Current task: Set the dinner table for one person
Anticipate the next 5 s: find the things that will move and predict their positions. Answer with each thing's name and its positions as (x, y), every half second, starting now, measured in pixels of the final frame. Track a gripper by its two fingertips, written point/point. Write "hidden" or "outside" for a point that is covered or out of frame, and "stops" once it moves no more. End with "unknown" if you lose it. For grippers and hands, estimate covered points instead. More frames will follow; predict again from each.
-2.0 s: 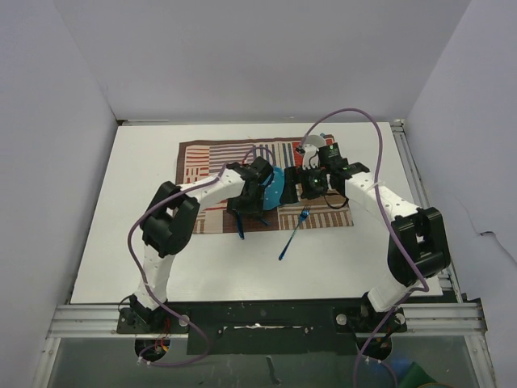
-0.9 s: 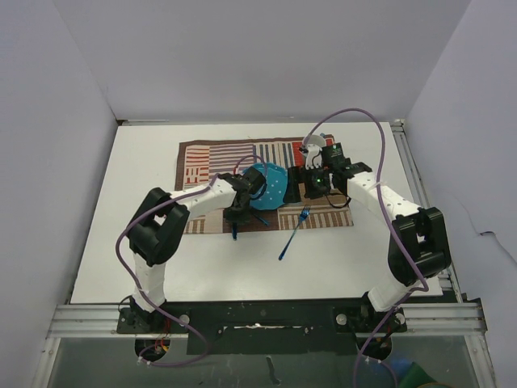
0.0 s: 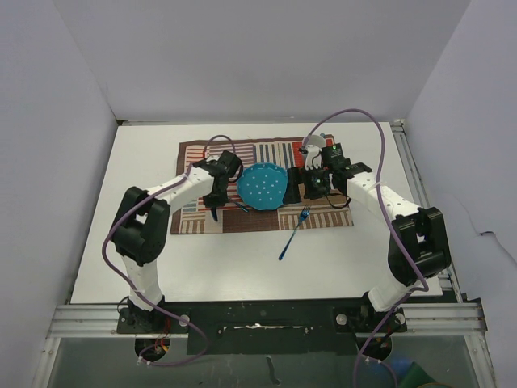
blue knife: (212, 194) (216, 192) (225, 197) (235, 205) stops
blue spoon: (225, 196) (231, 188) (233, 188) (233, 188) (233, 188) (233, 188) (233, 188) (233, 188) hidden hidden hidden
robot's left gripper: (212, 207)/(215, 207) (217, 205)/(220, 205) (222, 206)/(226, 206) (251, 200)/(253, 200) (256, 202)/(258, 202) (212, 192)/(214, 192) (185, 203)/(190, 201) (186, 204)/(191, 202) (187, 204)/(192, 203) (187, 207)/(192, 206) (185, 208)/(190, 207)
robot's right gripper: (284, 201)/(304, 196) (284, 201)/(304, 197) (283, 204)/(303, 200) (283, 204)/(303, 200) (283, 204)/(303, 200) (259, 216)/(274, 208) (243, 218)/(257, 208) (243, 218)/(257, 208) (232, 225)/(247, 212) (228, 224)/(242, 210) (233, 219)/(248, 207)

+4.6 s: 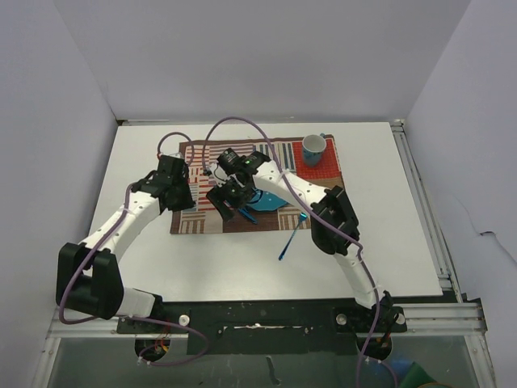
blue knife: (235, 205) (235, 205) (235, 205) (235, 205) (235, 205) (235, 205) (235, 205) (235, 205) (236, 203) (241, 197) (250, 183)
robot's right gripper: (226, 221)/(241, 207) (233, 219)/(248, 207) (234, 222)/(249, 211) (239, 223)/(249, 215) (246, 220)/(248, 219) (246, 222)/(249, 220) (242, 227)/(251, 219) (245, 224)/(248, 222) (247, 224)/(250, 222) (253, 217)/(256, 214) (255, 197)/(259, 194)

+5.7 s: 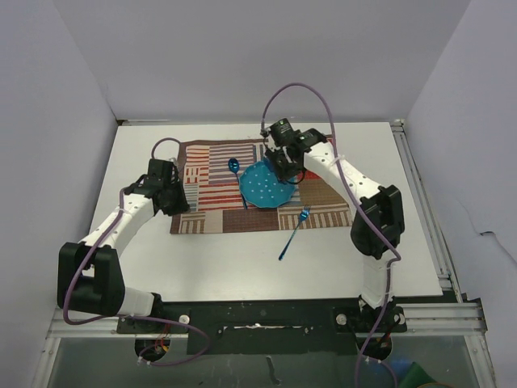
blue knife: (276, 171) (293, 183) (306, 194) (302, 199) stops
robot's right gripper: (280, 181)/(284, 179) (305, 192)/(309, 191) (309, 200)/(313, 199) (302, 200)/(304, 200) (272, 194)/(278, 192) (243, 206)/(256, 198) (237, 206)/(249, 198) (231, 218)/(243, 209) (236, 222)/(249, 213) (237, 216)/(250, 208) (232, 212)/(244, 205)

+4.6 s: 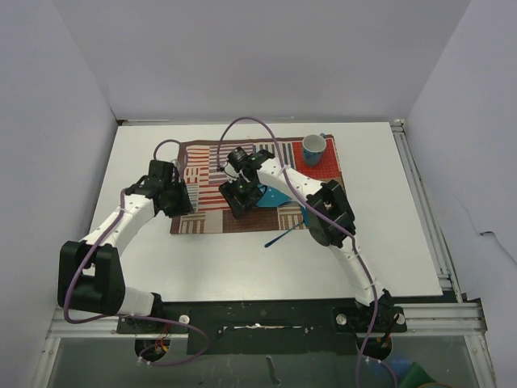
robot's right gripper: (236, 215)/(249, 207) (232, 212)/(244, 205) (233, 213)/(244, 205) (235, 213)/(246, 205) (225, 185)/(242, 166) (233, 166)/(248, 145) (226, 168)/(239, 149) (227, 178)/(239, 161) (230, 172)/(231, 171) (231, 175)/(232, 174) (215, 169)/(216, 167)

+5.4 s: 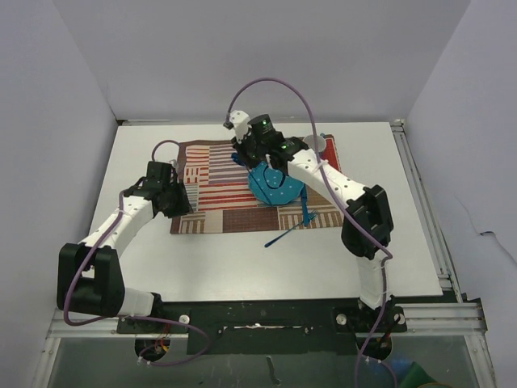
blue spoon: (250, 178) (300, 179) (313, 199) (313, 199) (311, 199) (308, 198) (304, 197) (299, 196) stops
robot's left gripper: (186, 213)/(192, 211) (187, 213)/(193, 211) (187, 213)/(193, 211) (187, 213)/(193, 211) (187, 213)/(194, 211) (188, 213)/(194, 211) (189, 213)/(196, 212) (189, 214)/(196, 212) (189, 214)/(196, 212) (200, 215)/(206, 214) (246, 234)/(253, 236)
robot's right gripper: (241, 158)/(243, 157) (299, 163)/(301, 162) (313, 183)/(315, 182) (314, 185)/(316, 185) (311, 187)/(313, 187) (309, 183)/(310, 183) (307, 175)/(309, 175) (302, 181)/(320, 178) (295, 179)/(314, 174) (298, 204)/(318, 199) (302, 205)/(323, 201)

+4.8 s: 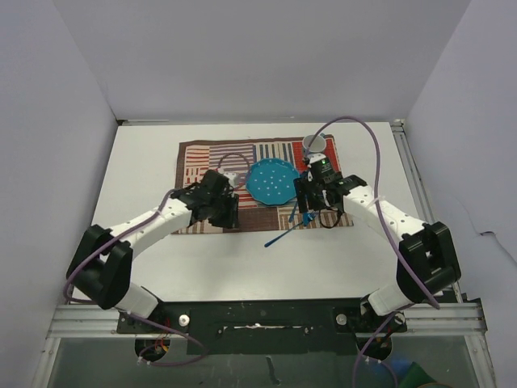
blue fork: (292, 229) (292, 229) (292, 229) (292, 229) (291, 232) (286, 248) (273, 230) (251, 203) (235, 186) (232, 183) (229, 181)
robot's left gripper: (233, 226)/(239, 227) (253, 233)/(260, 236) (283, 235)/(290, 240) (278, 232)/(285, 237) (282, 235)/(284, 236) (278, 254)/(280, 255) (277, 247)/(279, 248) (239, 204)/(242, 205) (236, 193)/(238, 193) (225, 190)/(227, 189) (220, 191)/(234, 190)
robot's right gripper: (301, 207)/(322, 203) (306, 200)/(328, 196) (312, 203)/(334, 200) (312, 205)/(333, 202) (314, 207)/(335, 204) (312, 208)/(334, 204) (309, 204)/(330, 201) (310, 203)/(331, 200) (308, 209)/(328, 207) stops

